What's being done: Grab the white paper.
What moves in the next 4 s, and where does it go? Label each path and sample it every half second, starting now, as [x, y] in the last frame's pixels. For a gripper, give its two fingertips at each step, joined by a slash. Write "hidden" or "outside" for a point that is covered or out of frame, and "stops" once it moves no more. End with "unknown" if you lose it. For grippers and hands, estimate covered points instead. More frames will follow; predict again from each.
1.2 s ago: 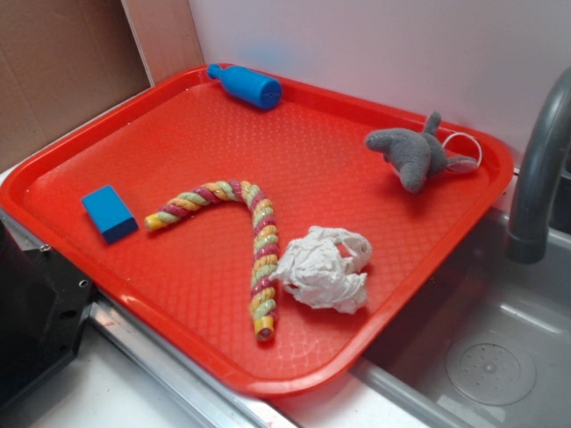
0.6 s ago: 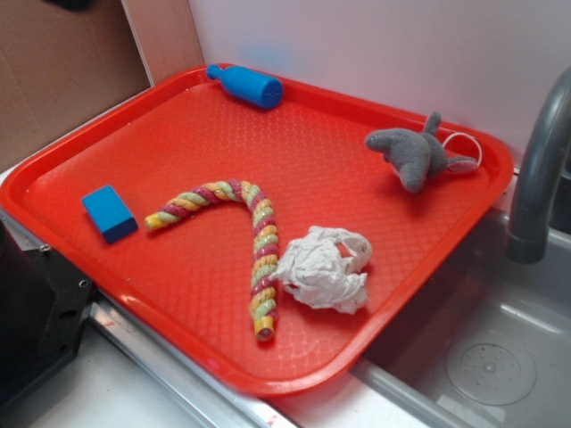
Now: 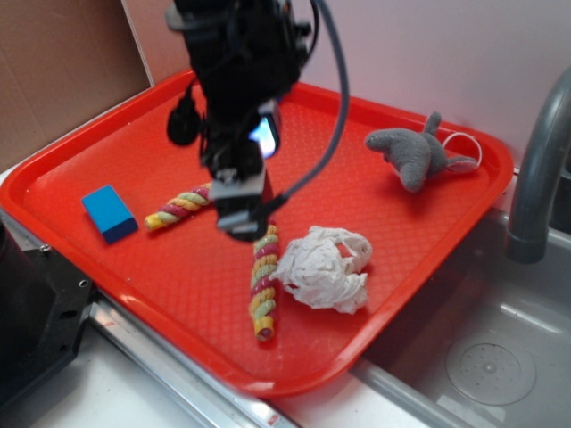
crumpled white paper: [324, 269] [324, 269] [324, 269] [357, 273] [342, 270] [287, 247] [168, 151] [110, 60] [80, 6]
multicolored twisted rope: [237, 236] [237, 236] [237, 236] [237, 236] [236, 236] [232, 237] [222, 239] stops
robot's right gripper: [273, 151]/[268, 212] [299, 219]/[268, 283] [301, 219]/[270, 283] [354, 260]/[317, 322] [388, 273]/[366, 313] [297, 266]/[289, 286] [173, 180]/[177, 194] [130, 57]/[143, 66] outside

